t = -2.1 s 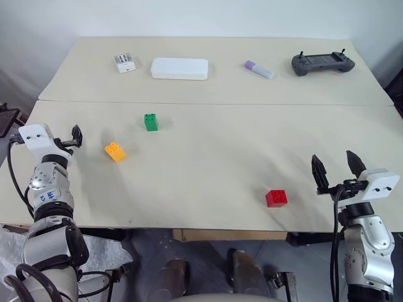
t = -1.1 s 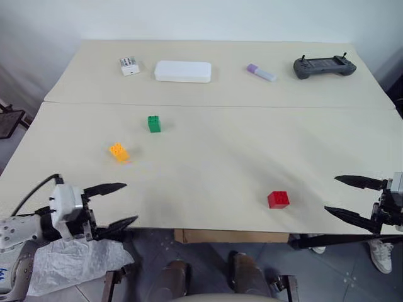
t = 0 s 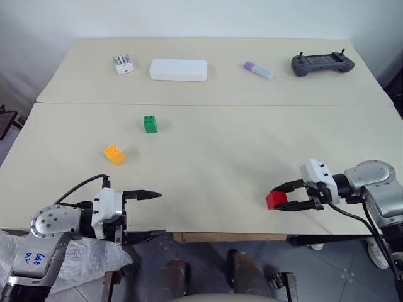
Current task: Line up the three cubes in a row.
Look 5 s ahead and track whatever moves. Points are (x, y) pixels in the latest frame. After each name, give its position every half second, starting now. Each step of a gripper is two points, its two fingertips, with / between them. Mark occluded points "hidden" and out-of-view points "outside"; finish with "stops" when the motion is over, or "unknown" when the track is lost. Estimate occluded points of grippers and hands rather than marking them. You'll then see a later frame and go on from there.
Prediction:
red cube: (276, 199) (248, 173) (233, 161) (230, 161) (232, 160) (234, 161) stops
green cube: (150, 124) (147, 125) (146, 125) (144, 126) (147, 125) (149, 124) (164, 125) (182, 134) (197, 159) stops
left gripper: (162, 195)/(166, 231) (156, 186)/(162, 220) (120, 188)/(135, 213) (64, 194)/(93, 206) (96, 130)/(127, 138) (138, 120)/(157, 119) (159, 121)/(173, 126) (180, 127)/(189, 139) (200, 151)/(203, 167) (202, 144)/(204, 166) (158, 134)/(166, 159)
right gripper: (273, 208)/(270, 191) (244, 179)/(244, 164) (243, 168)/(246, 149) (264, 172)/(272, 145) (263, 174)/(273, 147) (258, 171)/(268, 146) (265, 175)/(277, 150) (276, 181)/(290, 155) (286, 187)/(300, 160) (282, 190)/(295, 163) (267, 181)/(277, 152)

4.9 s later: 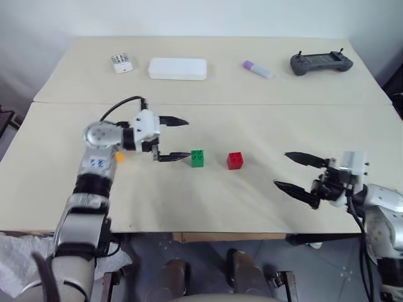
yellow cube: (115, 154) (115, 153) (117, 151) (116, 151) (122, 152) (122, 153) (123, 153) (130, 152) (151, 155) (163, 158) (169, 160)
left gripper: (190, 123)/(191, 154) (31, 177)/(65, 181) (57, 176)/(89, 175) (94, 154)/(123, 150) (113, 152)/(134, 149) (113, 150)/(133, 148) (113, 150)/(140, 146) (122, 148)/(137, 145) (151, 146)/(160, 158) (165, 149)/(170, 162) (168, 148)/(171, 164)
right gripper: (273, 181)/(284, 154) (243, 178)/(247, 147) (243, 178)/(249, 146) (247, 178)/(254, 147) (246, 179)/(254, 149) (246, 181)/(254, 150) (249, 181)/(257, 150) (249, 181)/(258, 150) (259, 177)/(269, 148) (268, 185)/(279, 156) (274, 190)/(286, 161)

